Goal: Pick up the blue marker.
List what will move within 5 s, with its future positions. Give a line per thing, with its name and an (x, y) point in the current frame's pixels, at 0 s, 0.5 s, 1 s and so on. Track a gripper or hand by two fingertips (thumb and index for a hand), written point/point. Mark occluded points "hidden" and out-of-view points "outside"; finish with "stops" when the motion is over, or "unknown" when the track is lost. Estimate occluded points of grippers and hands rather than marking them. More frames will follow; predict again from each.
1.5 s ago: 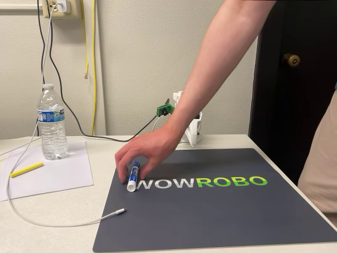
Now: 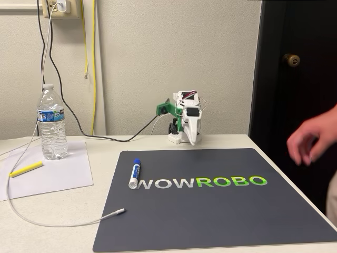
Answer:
blue marker: (135, 174) (135, 174) (135, 174) (135, 174) (135, 176) (134, 178) (134, 178) (135, 177) (137, 177) (155, 159) (191, 127)
white robot gripper: (192, 143)/(193, 145) (185, 132)/(186, 133) (162, 129)/(163, 131) (132, 138)/(134, 139) (120, 150)/(123, 150) (131, 169)/(137, 169) (130, 176)/(141, 176) (132, 179)/(142, 180) (134, 179)/(142, 179) (152, 159)/(160, 162) (190, 126)/(195, 129)
human hand: (312, 161)/(298, 164) (336, 151)/(328, 152) outside outside outside outside outside outside outside outside outside

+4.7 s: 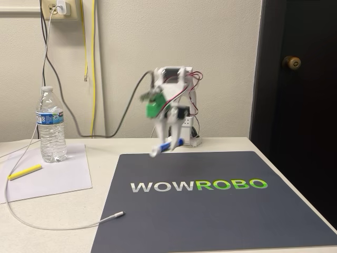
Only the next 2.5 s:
blue marker: (167, 147) (206, 113) (205, 125) (203, 134) (200, 139) (198, 142)
white robot gripper: (163, 147)/(172, 150) (208, 112)/(210, 115) (206, 125)/(208, 126) (203, 135)/(204, 134) (199, 140)/(200, 139) (197, 142)/(199, 142)

